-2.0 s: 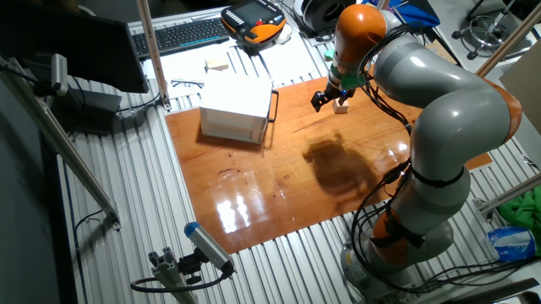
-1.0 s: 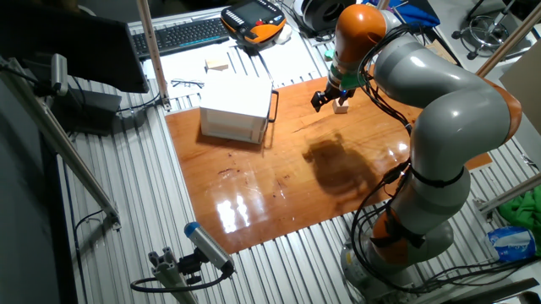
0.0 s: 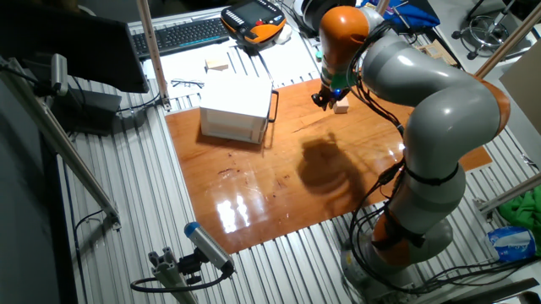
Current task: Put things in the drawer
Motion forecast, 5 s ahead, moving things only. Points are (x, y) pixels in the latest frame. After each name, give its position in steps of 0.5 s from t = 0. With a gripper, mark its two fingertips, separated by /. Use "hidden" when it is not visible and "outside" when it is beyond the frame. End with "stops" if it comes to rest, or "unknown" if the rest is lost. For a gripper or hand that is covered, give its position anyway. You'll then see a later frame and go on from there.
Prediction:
gripper: (324, 108)/(329, 106) (324, 107)/(324, 107) (320, 106)/(320, 106) (310, 105)/(310, 105) (301, 109)/(301, 109) (302, 108)/(302, 108) (302, 108)/(302, 108) (302, 108)/(302, 108) (302, 109)/(302, 109) (297, 108)/(297, 108) (289, 107)/(289, 107)

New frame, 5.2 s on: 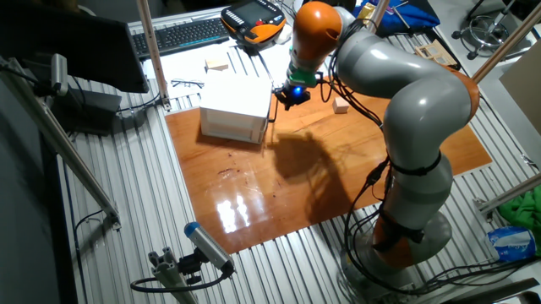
gripper: (287, 107)/(287, 107) (283, 106)/(283, 106) (279, 106)/(279, 106) stops

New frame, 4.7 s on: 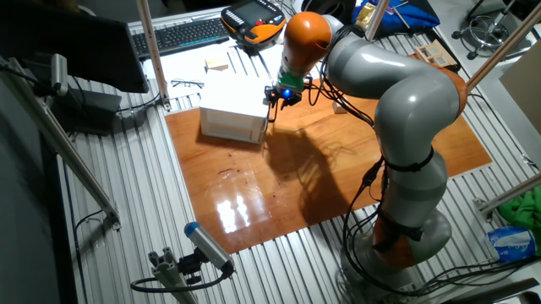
gripper: (274, 105)/(281, 107) (276, 106)/(278, 106) (277, 106)/(279, 106) (278, 106)/(279, 106) (278, 106)/(280, 106) (279, 106)/(281, 106) (279, 106)/(280, 107) (280, 106)/(281, 106) (281, 106)/(283, 106) (283, 106)/(285, 106) (286, 106)/(287, 106)

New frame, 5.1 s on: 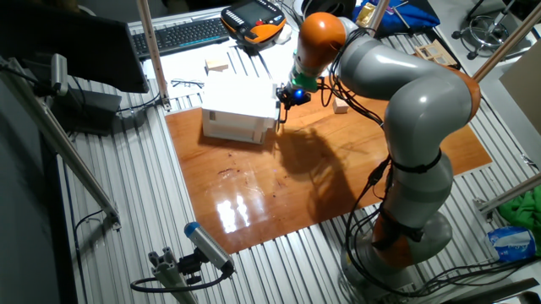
white drawer with black handle: (249, 107) (253, 107) (255, 107) (257, 108) (260, 108) (261, 108) (262, 108) (264, 108) (266, 109) stops
gripper: (286, 106)/(287, 107) (289, 106)/(290, 107) (291, 106)/(293, 106) (293, 106)/(295, 107) (296, 107)/(297, 107) (297, 107)/(298, 107) (298, 107)/(299, 107) (300, 107)/(301, 108) (302, 108)/(303, 108) stops

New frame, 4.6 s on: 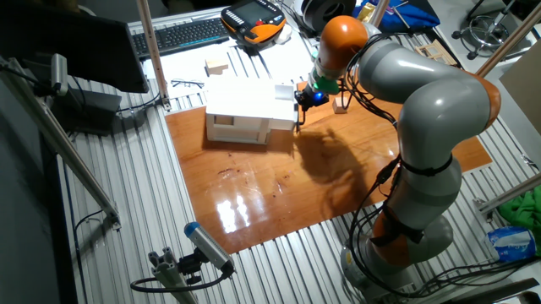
white drawer with black handle: (267, 109) (269, 109) (272, 109) (274, 110) stops
gripper: (303, 108)/(305, 108) (306, 108)/(307, 109) (308, 109)/(310, 109) (310, 109)/(311, 109) (311, 110)/(312, 110) (312, 110)/(314, 111) (313, 111)/(314, 111) stops

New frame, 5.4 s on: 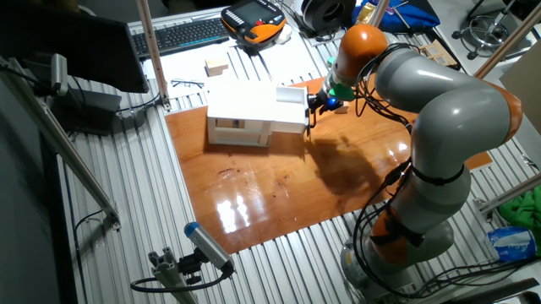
gripper: (312, 111)/(319, 112) (313, 111)/(316, 112) (312, 111)/(312, 111) (302, 107)/(302, 107) (299, 106)/(299, 106) (299, 106)/(299, 106) (299, 106)/(299, 106) (303, 103)/(303, 103) (313, 96)/(313, 96) (325, 99)/(325, 99) (337, 101)/(337, 101)

